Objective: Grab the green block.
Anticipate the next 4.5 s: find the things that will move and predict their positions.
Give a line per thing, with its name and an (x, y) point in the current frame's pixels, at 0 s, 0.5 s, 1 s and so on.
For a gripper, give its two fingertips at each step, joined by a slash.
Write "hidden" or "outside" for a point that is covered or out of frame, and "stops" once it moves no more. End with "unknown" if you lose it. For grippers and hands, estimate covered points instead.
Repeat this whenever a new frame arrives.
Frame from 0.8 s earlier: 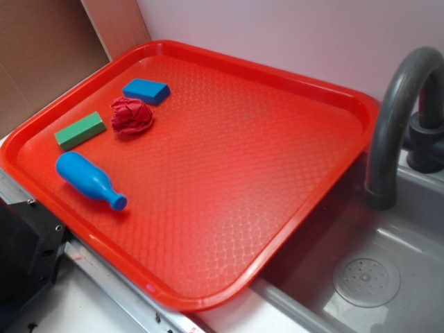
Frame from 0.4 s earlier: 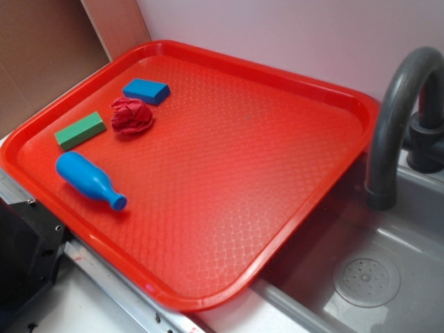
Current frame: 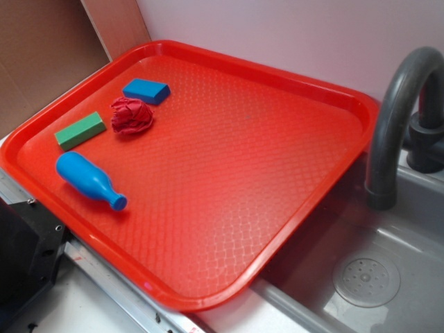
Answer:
green block: (80, 131) (80, 131) (80, 131) (80, 131) (80, 131) (80, 131) (81, 133) (83, 133) (76, 104) (60, 39)
robot's right gripper: outside outside outside/(17, 63) (26, 71)/(44, 88) (52, 95)/(69, 111) (62, 108)/(80, 128) (83, 125)/(100, 150) (93, 132)/(104, 150) (90, 113)/(105, 128) (70, 31)/(95, 44)

